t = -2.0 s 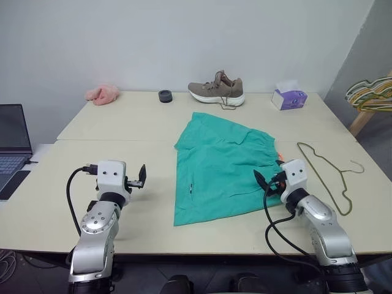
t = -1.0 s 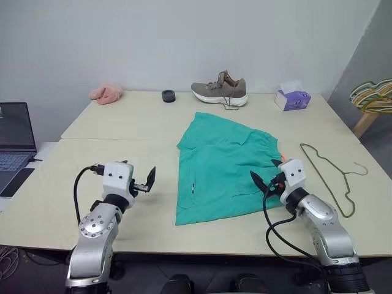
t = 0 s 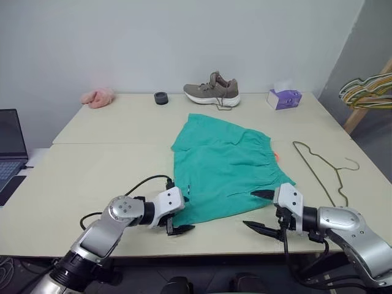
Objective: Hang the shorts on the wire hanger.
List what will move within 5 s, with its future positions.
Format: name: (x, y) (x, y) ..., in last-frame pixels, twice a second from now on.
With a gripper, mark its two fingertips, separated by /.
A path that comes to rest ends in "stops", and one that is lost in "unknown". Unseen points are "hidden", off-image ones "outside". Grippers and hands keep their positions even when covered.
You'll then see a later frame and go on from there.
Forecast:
teal shorts: (222, 170) (218, 166) (211, 166) (204, 183) (202, 205) (203, 209) (194, 213) (191, 214) stops
green wire hanger: (326, 173) (321, 172) (320, 171) (319, 171) (322, 173) (326, 174) (310, 164) (303, 161) (296, 157) (256, 156) (216, 154)
left gripper: (189, 200)/(195, 227) (183, 200)/(186, 206) (167, 209)/(169, 211) (155, 238)/(157, 243) (153, 261)/(155, 274) (181, 184)/(191, 209) (196, 156)/(203, 184) (183, 152)/(192, 177) (168, 142)/(181, 164) (168, 156)/(178, 175) (168, 170)/(175, 186)
right gripper: (250, 193)/(243, 221) (265, 186)/(260, 208) (253, 185)/(254, 189) (253, 206)/(254, 210) (260, 229)/(262, 236) (275, 181)/(269, 202) (328, 167)/(315, 177) (319, 173)/(311, 181) (307, 178)/(306, 180) (277, 163)/(277, 166) (247, 149)/(247, 151)

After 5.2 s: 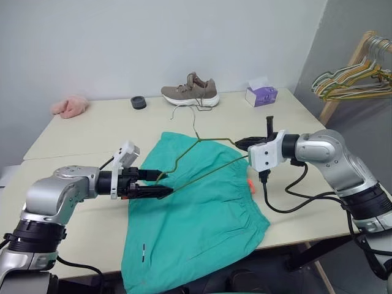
green wire hanger: (200, 154) (200, 154) (202, 159) (205, 170) (207, 178) (211, 179) (211, 185) (224, 186) (256, 179) (289, 184) (287, 186)
left gripper: (168, 176)/(174, 190) (169, 183)/(172, 189) (167, 188)/(169, 191) (164, 194)/(166, 197) (164, 198)/(166, 201) (167, 199)/(169, 202) (169, 197)/(171, 204) (162, 185)/(166, 197) (151, 170)/(158, 185) (157, 169)/(164, 188) (158, 167)/(166, 188)
right gripper: (235, 143)/(235, 145) (233, 143)/(234, 154) (236, 151)/(237, 171) (247, 164)/(248, 193) (258, 165)/(260, 193) (247, 180)/(248, 198) (248, 197)/(248, 202) (259, 207)/(259, 210) (281, 213)/(281, 216) (303, 224)/(302, 227) (298, 225)/(298, 228)

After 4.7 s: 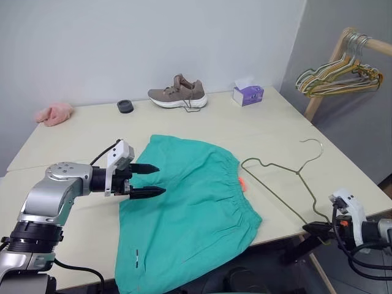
teal shorts: (183, 214) (185, 213) (185, 213) (184, 213) (184, 213) (182, 213) (181, 213) (177, 214) (175, 214) stops
green wire hanger: (293, 186) (283, 186) (288, 190) (272, 187) (259, 179) (237, 162) (214, 151) (200, 159) (191, 165) (193, 156) (191, 144)
left gripper: (160, 170)/(167, 190) (157, 166)/(165, 187) (156, 162)/(164, 184) (155, 161)/(164, 182) (154, 160)/(164, 180) (153, 142)/(163, 163) (156, 127)/(167, 150) (165, 149)/(169, 176) (161, 159)/(170, 177) (167, 175)/(171, 180) (168, 172)/(170, 173)
right gripper: (303, 226)/(303, 228) (295, 225)/(295, 227) (299, 230)/(299, 232) (287, 224)/(287, 227) (276, 214)/(276, 216) (262, 194)/(261, 196) (248, 179)/(247, 181) (241, 176)/(241, 179) (237, 176)/(236, 179) (262, 169)/(262, 185) (253, 188)/(245, 209)

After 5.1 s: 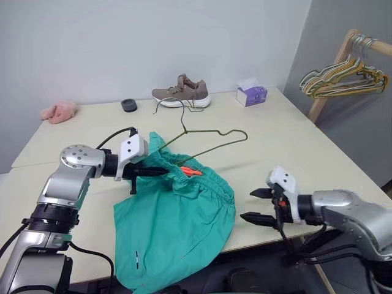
teal shorts: (172, 214) (172, 213) (176, 210) (196, 209) (195, 212) (195, 211) (194, 213) (192, 212) (196, 212) (200, 212) (204, 213)
green wire hanger: (190, 142) (188, 138) (183, 129) (184, 134) (182, 150) (178, 151) (173, 157) (168, 160) (176, 165) (184, 170) (192, 175)
left gripper: (168, 170)/(170, 171) (167, 167)/(169, 169) (166, 164)/(168, 166) (162, 174)/(164, 176) (152, 183)/(153, 185) (149, 181)/(151, 183) (141, 182)/(143, 184) (137, 180)/(138, 182) (144, 184)/(146, 186) (152, 188)/(154, 191) (161, 193)/(163, 195)
right gripper: (249, 194)/(239, 215) (232, 199)/(228, 209) (227, 190)/(227, 192) (241, 169)/(241, 170) (241, 170)/(242, 171) (243, 170)/(243, 171) (241, 168)/(241, 170) (239, 167)/(239, 169) (238, 166)/(236, 171) (237, 165)/(234, 172) (238, 165)/(233, 177)

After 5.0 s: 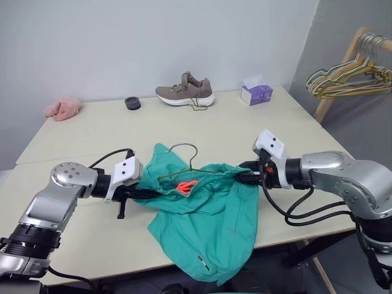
teal shorts: (204, 213) (208, 214) (212, 216) (217, 217) (225, 209) (283, 193) (362, 187) (379, 187) (380, 173) stops
green wire hanger: (192, 175) (198, 177) (202, 178) (206, 170) (244, 157) (311, 153) hidden hidden hidden hidden hidden
left gripper: (161, 193)/(163, 195) (167, 195)/(168, 197) (171, 198)/(173, 200) (160, 171)/(166, 186) (141, 157)/(153, 174) (210, 153)/(216, 178) (264, 137)/(272, 167) (290, 124)/(298, 158) (295, 121)/(306, 157) (314, 125)/(319, 162) (314, 123)/(320, 159)
right gripper: (238, 165)/(233, 177) (249, 172)/(241, 195) (241, 187)/(237, 195) (241, 190)/(241, 192) (262, 192)/(262, 194) (309, 190)/(309, 192) outside outside outside outside outside

